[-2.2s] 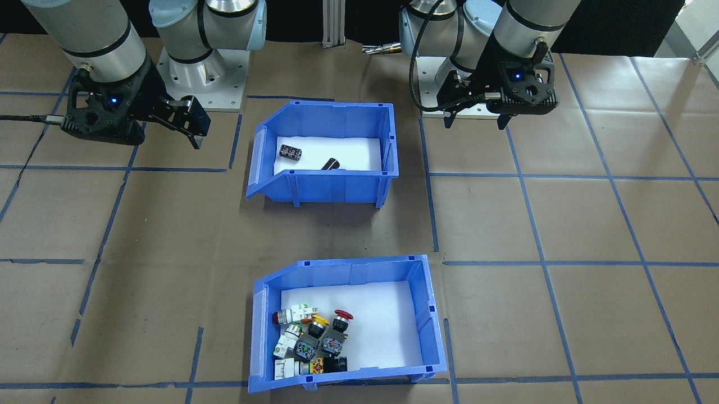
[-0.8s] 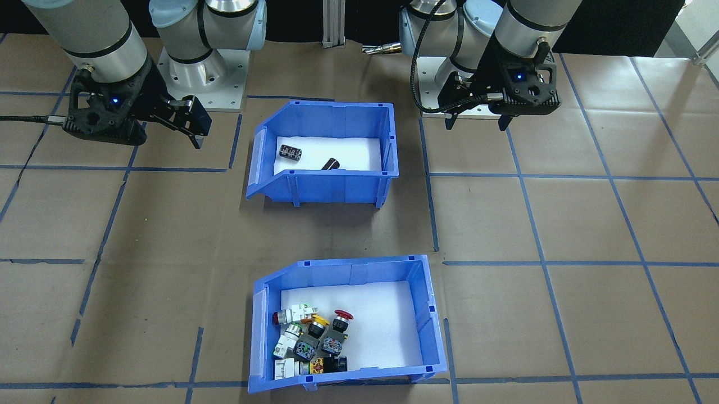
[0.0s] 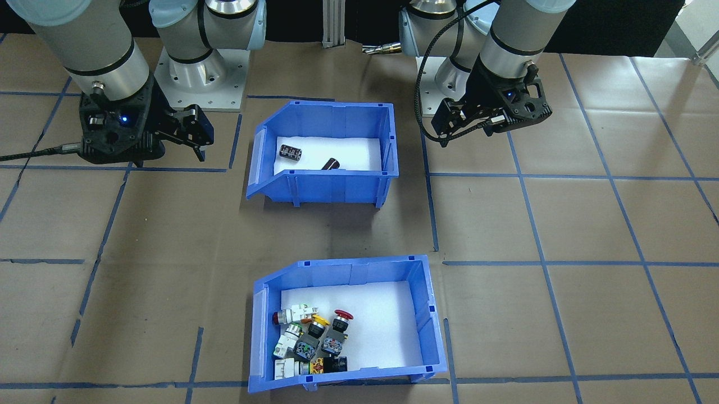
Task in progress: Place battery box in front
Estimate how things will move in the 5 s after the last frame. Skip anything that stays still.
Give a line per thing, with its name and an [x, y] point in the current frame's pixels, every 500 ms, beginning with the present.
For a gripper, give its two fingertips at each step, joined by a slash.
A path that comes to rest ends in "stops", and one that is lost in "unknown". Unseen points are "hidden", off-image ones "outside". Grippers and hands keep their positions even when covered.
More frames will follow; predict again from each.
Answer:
blue bin with black batteries: [324, 154] [324, 154] [324, 154] [324, 154] [324, 154] [324, 154] [324, 154] [324, 154] [324, 154] [341, 154] [369, 155]
robot's left gripper: [486, 133]/[444, 143] [468, 116]/[438, 137] [427, 93]/[408, 121] [382, 70]/[376, 101] [354, 74]/[353, 103] [349, 86]/[349, 112] [347, 90]/[347, 116] [342, 107]/[342, 125] [334, 120]/[334, 120] [340, 117]/[340, 117] [383, 117]/[383, 117]
robot's right gripper: [201, 157]/[144, 162] [200, 169]/[142, 182] [213, 189]/[161, 225] [275, 219]/[244, 269] [358, 231]/[348, 282] [377, 222]/[377, 270] [371, 231]/[371, 276] [360, 243]/[360, 286] [361, 256]/[361, 286] [365, 271]/[365, 282] [360, 278]/[360, 278]

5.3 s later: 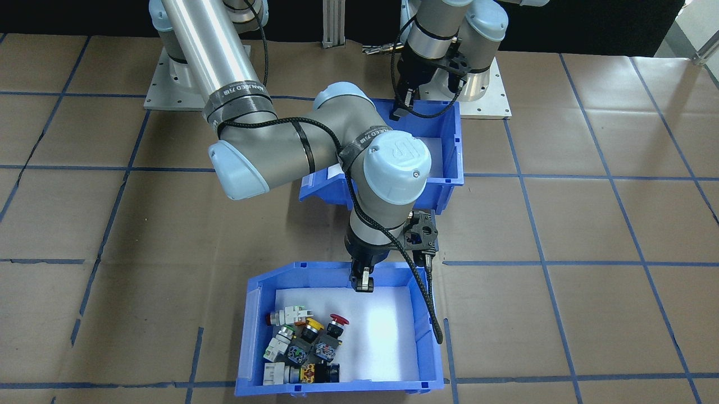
blue bin with black batteries: [385, 156] [412, 175] [411, 211] [392, 258] [372, 292] [352, 306] [332, 319] stops
blue bin with colourful push buttons: [340, 329] [237, 314] [166, 291] [117, 263] [88, 244] [94, 238] [99, 233] [122, 213] [147, 191] [185, 175] [219, 166]
robot's left gripper: [406, 121]/[406, 121] [428, 135]/[428, 135] [437, 169]/[437, 169] [418, 221]/[418, 222] [370, 258]/[370, 258] [345, 269]/[345, 276] [340, 253]/[340, 289] [341, 234]/[341, 270] [392, 182]/[379, 219] [448, 139]/[413, 160] [498, 129]/[449, 135]
robot's right gripper: [346, 274]/[346, 274] [267, 258]/[267, 258] [164, 226]/[164, 226] [120, 199]/[120, 199] [112, 196]/[112, 196] [114, 195]/[114, 195] [116, 186]/[116, 186] [126, 172]/[126, 172] [152, 147]/[152, 147] [205, 133]/[205, 133] [243, 125]/[243, 125]

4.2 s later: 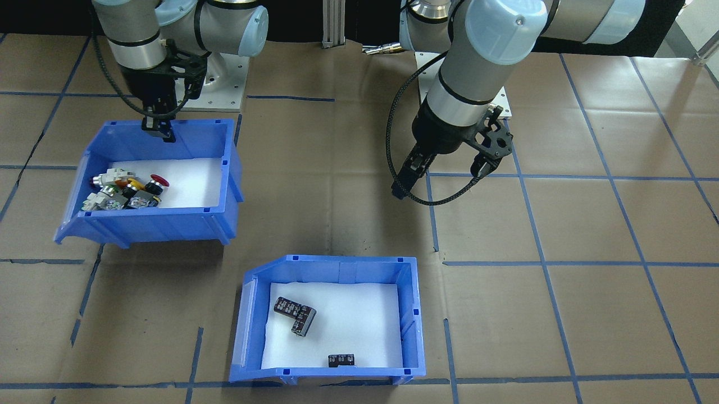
blue bin with colourful push buttons: [156, 183] [201, 170] [228, 165] [250, 167] [272, 171] [288, 174] stops
robot's left gripper: [418, 164]/[396, 197] [469, 132]/[428, 147] [503, 130]/[452, 131] [506, 127]/[454, 127] [508, 127]/[456, 127] [508, 130]/[456, 130] [508, 132]/[456, 133] stops
robot's right gripper: [172, 141]/[172, 141] [220, 129]/[220, 129] [255, 124]/[255, 124] [284, 126]/[284, 126] [302, 132]/[302, 132] [301, 133]/[300, 137] [305, 130]/[303, 138] [310, 117]/[306, 144] [289, 104]/[279, 130] [229, 106]/[189, 127] [194, 122]/[135, 131]

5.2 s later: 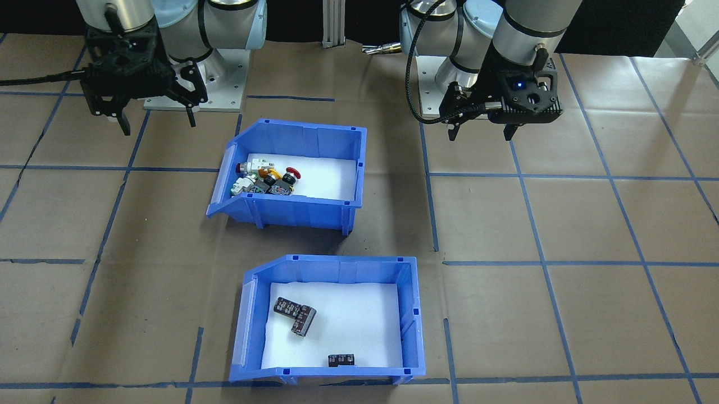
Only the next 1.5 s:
robot's right gripper: [185, 129]/[124, 134] [191, 145]/[133, 142] [193, 151]/[136, 147] [193, 151]/[135, 148]

